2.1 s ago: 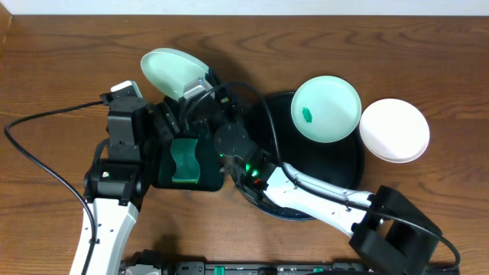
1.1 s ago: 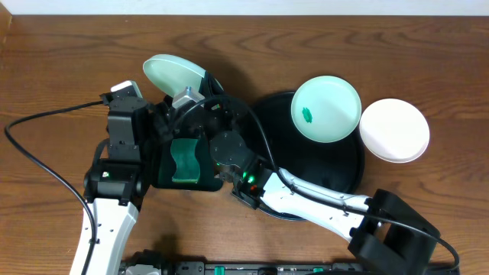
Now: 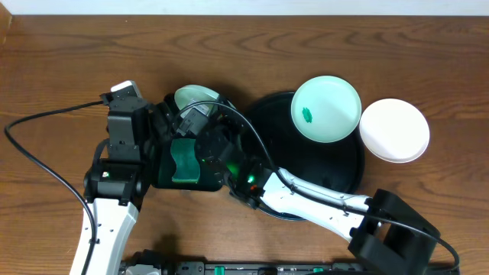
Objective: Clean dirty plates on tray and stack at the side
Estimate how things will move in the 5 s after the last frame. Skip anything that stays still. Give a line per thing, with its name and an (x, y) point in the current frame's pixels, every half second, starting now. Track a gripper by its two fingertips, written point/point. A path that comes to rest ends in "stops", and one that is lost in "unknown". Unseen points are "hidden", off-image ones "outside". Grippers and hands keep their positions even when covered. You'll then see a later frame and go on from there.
clean mint green plate: (202, 107) (202, 108) (203, 109) (202, 108) (201, 108) (203, 111) (217, 111) (278, 97) (359, 94) (398, 110) (408, 127)
robot's right gripper: (222, 98)/(222, 98) (223, 99)/(223, 99) (225, 101)/(225, 101) (222, 96)/(222, 96) (228, 99)/(228, 99) (239, 97)/(239, 97) (236, 101)/(236, 101) (300, 86)/(300, 86) (395, 108)/(395, 108) (438, 133)/(438, 133) (443, 145)/(443, 145)

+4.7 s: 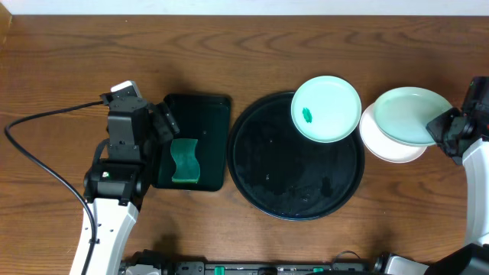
clean mint green plate: (414, 116) (404, 134) (400, 137) (400, 137) (400, 133) (398, 130) stops
robot's right gripper: (447, 137)/(447, 137) (435, 154)/(435, 154) (429, 159)/(429, 159) (430, 156)/(430, 156) (427, 157)/(427, 157) (423, 154)/(425, 157) (414, 144)/(431, 167) (396, 138)/(423, 163) (393, 135)/(393, 135) (362, 124)/(371, 124) (358, 106)/(373, 105)

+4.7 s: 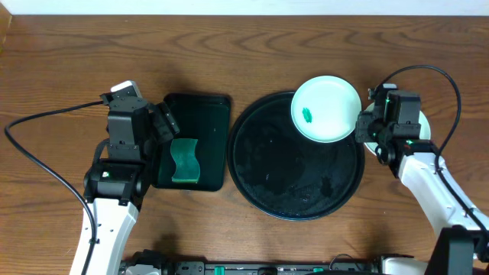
mint plate with green stain: (326, 108) (326, 108) (326, 108) (326, 108) (327, 107) (330, 111) (327, 124) (322, 134) (309, 133) (305, 135) (305, 135)
robot's right gripper: (359, 116)/(373, 116) (356, 104)/(372, 102) (353, 101)/(369, 98) (354, 100)/(363, 99) (357, 103)/(357, 103) (369, 118)/(369, 118) (366, 131)/(366, 131) (356, 138)/(356, 138) (338, 141)/(338, 141) (335, 140)/(342, 142) (334, 135)/(342, 137)

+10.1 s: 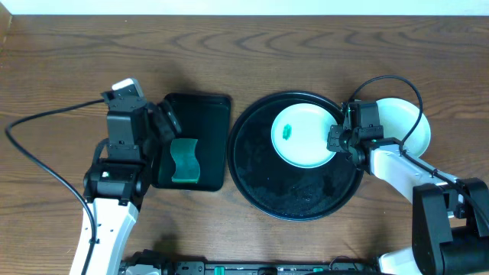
green sponge: (185, 160) (185, 160) (185, 160) (185, 160) (185, 160) (185, 160) (185, 160) (186, 161) (187, 161) (186, 159) (182, 140)
robot's left gripper: (137, 118)/(168, 106) (167, 158)/(175, 156) (168, 151)/(181, 148) (174, 154)/(187, 152) (174, 153)/(189, 150) (174, 156)/(190, 153) (175, 157)/(190, 154) (175, 161)/(191, 158) (176, 162)/(191, 159) (182, 156)/(184, 156) (178, 133)/(180, 133)

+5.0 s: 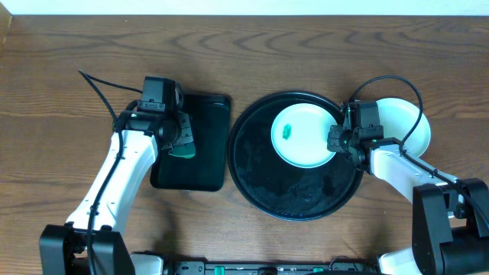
green sponge: (182, 140) (185, 143) (189, 146) stops
robot's left gripper: (178, 133)/(180, 133) (181, 128)/(183, 128) (185, 143)/(191, 142) (181, 143)/(195, 141) (178, 138)/(195, 135) (174, 140)/(192, 137) (175, 141)/(192, 138) (177, 146)/(192, 144) (178, 145)/(192, 143) (179, 145)/(191, 143) (182, 146)/(189, 145)

